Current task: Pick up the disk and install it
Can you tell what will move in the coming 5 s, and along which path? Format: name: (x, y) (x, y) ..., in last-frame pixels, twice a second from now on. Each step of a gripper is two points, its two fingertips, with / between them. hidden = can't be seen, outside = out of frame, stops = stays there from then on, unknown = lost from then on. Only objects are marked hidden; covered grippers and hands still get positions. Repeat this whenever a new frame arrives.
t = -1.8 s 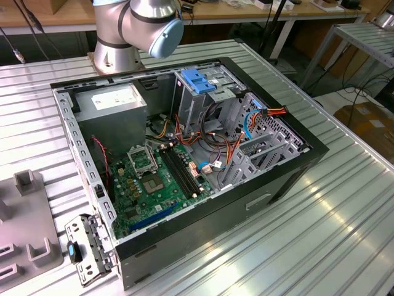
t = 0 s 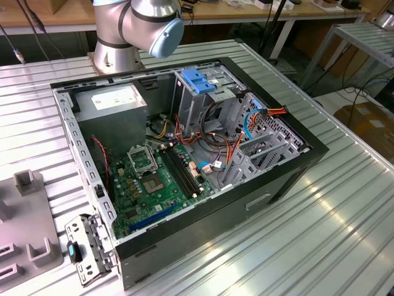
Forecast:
hard disk in blue caddy: hidden hidden hidden hidden hidden hidden (6, 83) (8, 76) (11, 69) (14, 64) (16, 63)

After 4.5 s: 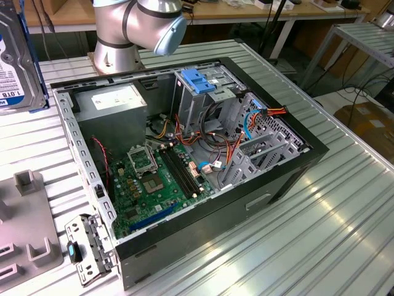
hard disk in blue caddy: (14, 64) (16, 63) (19, 62) (22, 62) (25, 62) (28, 63) (32, 63) (35, 64) (39, 64) (45, 65) (52, 66)
gripper: outside outside outside outside outside outside outside outside outside (0, 39)/(3, 52) (14, 39)/(18, 52)

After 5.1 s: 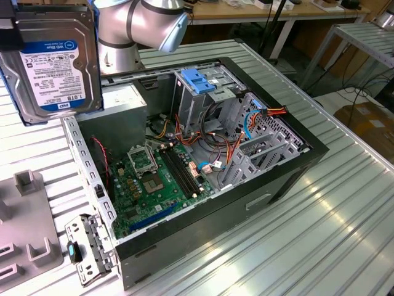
hard disk in blue caddy: (54, 66) (60, 66) (71, 67) (78, 67) (85, 67) (93, 67) (100, 68) (108, 69) stops
gripper: (16, 39)/(20, 52) (26, 40)/(30, 52) (38, 40)/(42, 53) (47, 40)/(51, 53) (56, 41)/(61, 53) (63, 41)/(69, 54) (72, 42)/(78, 55) (81, 43)/(87, 55) stops

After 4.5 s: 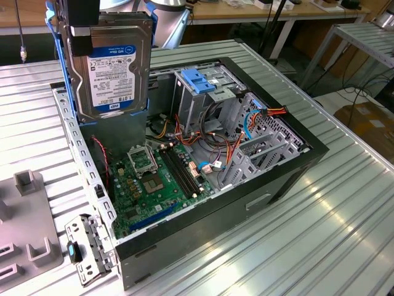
hard disk in blue caddy: (109, 69) (111, 69) (112, 69) (114, 69) (116, 69) (121, 71) (127, 74) (139, 74) (148, 73) (152, 73) (155, 73)
gripper: (81, 43)/(87, 56) (82, 43)/(88, 55) (85, 43)/(91, 55) (87, 43)/(93, 55) (90, 43)/(96, 55) (94, 44)/(100, 57) (100, 48)/(107, 61) (114, 48)/(122, 60) (126, 48)/(134, 60) (131, 48)/(139, 60) (133, 48)/(141, 60)

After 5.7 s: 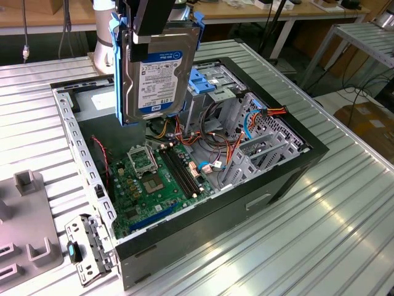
hard disk in blue caddy: (156, 73) (158, 76) (160, 79) (162, 81) (164, 84) (168, 85) (174, 86) (180, 86) (190, 84) (199, 83) (206, 83)
gripper: (134, 49)/(142, 60) (134, 49)/(142, 61) (136, 52)/(145, 64) (139, 56)/(148, 68) (142, 59)/(151, 72) (145, 62)/(154, 75) (152, 63)/(161, 76) (163, 61)/(172, 74) (173, 60)/(183, 72) (182, 59)/(192, 71) (191, 58)/(201, 70)

